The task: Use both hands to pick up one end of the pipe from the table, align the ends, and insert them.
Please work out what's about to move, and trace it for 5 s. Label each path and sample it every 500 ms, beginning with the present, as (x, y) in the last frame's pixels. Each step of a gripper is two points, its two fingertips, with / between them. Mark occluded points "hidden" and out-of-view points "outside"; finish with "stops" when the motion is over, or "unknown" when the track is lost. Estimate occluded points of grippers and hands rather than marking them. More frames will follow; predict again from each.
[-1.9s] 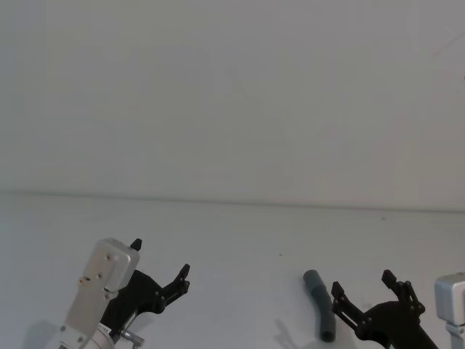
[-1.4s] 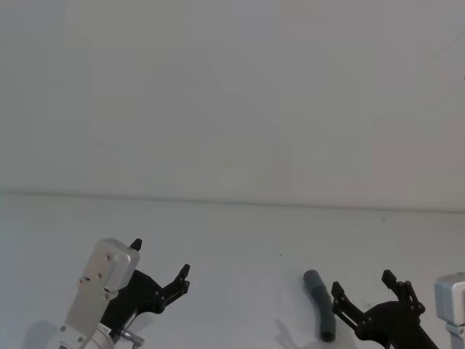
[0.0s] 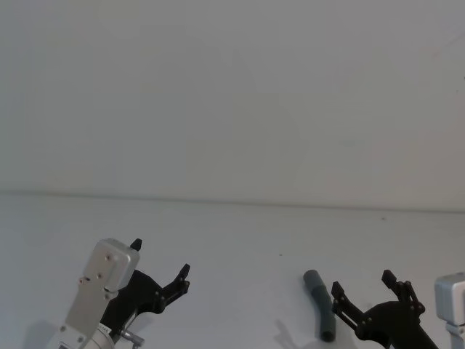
robot's left gripper: (142, 242)/(188, 267) (141, 244)/(186, 269) (122, 259)/(170, 275) (84, 282)/(135, 292) (73, 283)/(123, 295) (73, 285)/(121, 295) (74, 285)/(120, 294) (79, 290)/(124, 297) (83, 293)/(127, 300) (89, 280)/(131, 290) (98, 272)/(130, 282)

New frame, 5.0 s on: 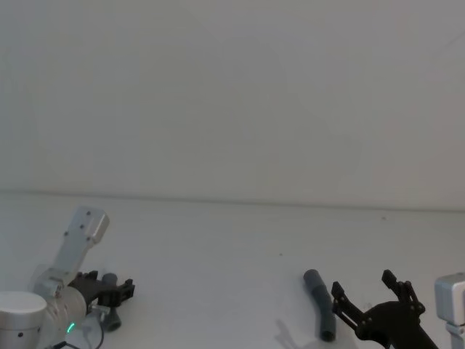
gray pipe with white connector: (108, 300) (106, 300) (103, 300) (106, 297) (118, 286) (130, 274) (142, 266) stops
robot's left gripper: (98, 272)/(130, 282) (107, 273)/(121, 277) (108, 273)/(120, 276) (108, 272)/(120, 276) (120, 263)/(131, 268) (142, 247)/(152, 254) (161, 238)/(170, 248) (170, 241)/(177, 252) (170, 246)/(176, 259) stops
robot's right gripper: (333, 285)/(382, 272) (333, 285)/(382, 272) (333, 285)/(382, 272) (333, 285)/(382, 272) (333, 285)/(382, 272) (333, 285)/(382, 272) (333, 285)/(382, 272) (333, 285)/(382, 272) (333, 285)/(382, 272) (333, 285)/(382, 271) (315, 266)/(364, 254)

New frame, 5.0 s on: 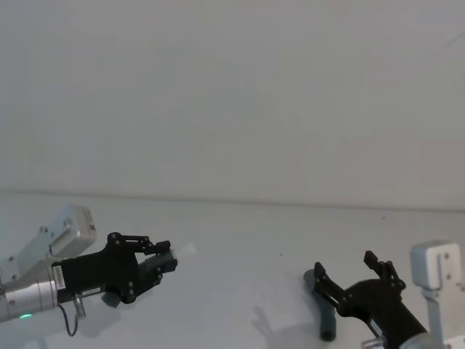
robot's right gripper: (315, 266)/(364, 254) (304, 264)/(353, 250) (310, 282)/(358, 269) (301, 293)/(349, 281) (289, 292)/(337, 281) (284, 293)/(330, 284) (283, 293)/(330, 285) (284, 292)/(330, 285) (289, 292)/(335, 285) (292, 292)/(338, 286) (297, 291)/(343, 287)

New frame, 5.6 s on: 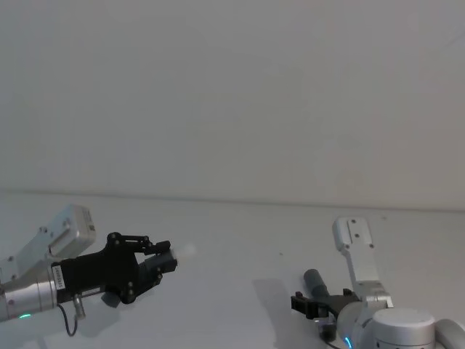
gray pipe with white connector: (145, 269) (145, 269) (145, 269) (145, 269) (145, 269) (145, 269) (152, 266) (158, 263) (166, 262) (174, 268) (173, 274)
gray corrugated pipe: (322, 305) (322, 305) (322, 305) (322, 304) (321, 304) (321, 303) (321, 298) (322, 293) (323, 290) (328, 293) (336, 294)
robot's left gripper: (171, 247)/(176, 261) (171, 247)/(176, 261) (171, 247)/(176, 261) (171, 247)/(176, 261) (171, 247)/(176, 261) (172, 248)/(177, 262) (182, 247)/(186, 262) (185, 239)/(188, 255) (193, 241)/(196, 257) (201, 247)/(204, 263) (199, 257)/(201, 273)
robot's right gripper: (297, 295)/(342, 290) (299, 299)/(344, 294) (299, 303)/(344, 300) (303, 304)/(339, 302) (314, 304)/(328, 303) (316, 303)/(326, 303) (311, 291)/(320, 289) (313, 290)/(322, 287) (319, 298)/(326, 293) (325, 303)/(331, 295) (337, 303)/(342, 293)

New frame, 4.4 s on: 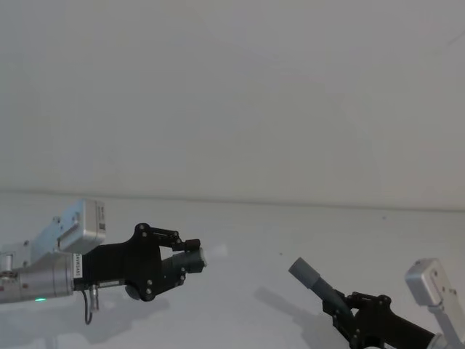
gray pipe with white connector: (174, 267) (174, 274) (169, 273) (165, 272) (164, 271) (170, 271) (175, 270) (179, 270) (181, 270) (180, 271) (176, 270)
gray corrugated pipe: (326, 293) (337, 293) (330, 296) (323, 299) (315, 300) (308, 295) (299, 292) (288, 294) (280, 292) (277, 288) (275, 286)
robot's left gripper: (201, 246)/(203, 262) (201, 254)/(203, 271) (190, 261)/(190, 277) (189, 259)/(188, 275) (195, 258)/(193, 274) (201, 258)/(199, 275) (206, 258)/(204, 274) (210, 257)/(208, 274) (211, 257)/(209, 274) (209, 257)/(207, 273) (204, 256)/(202, 272)
robot's right gripper: (323, 302)/(329, 295) (335, 302)/(340, 293) (335, 305)/(340, 294) (324, 309)/(329, 298) (313, 308)/(318, 297) (306, 301)/(312, 290) (297, 303)/(302, 291) (284, 306)/(289, 294) (277, 302)/(282, 290) (273, 296)/(279, 285) (272, 294)/(277, 283)

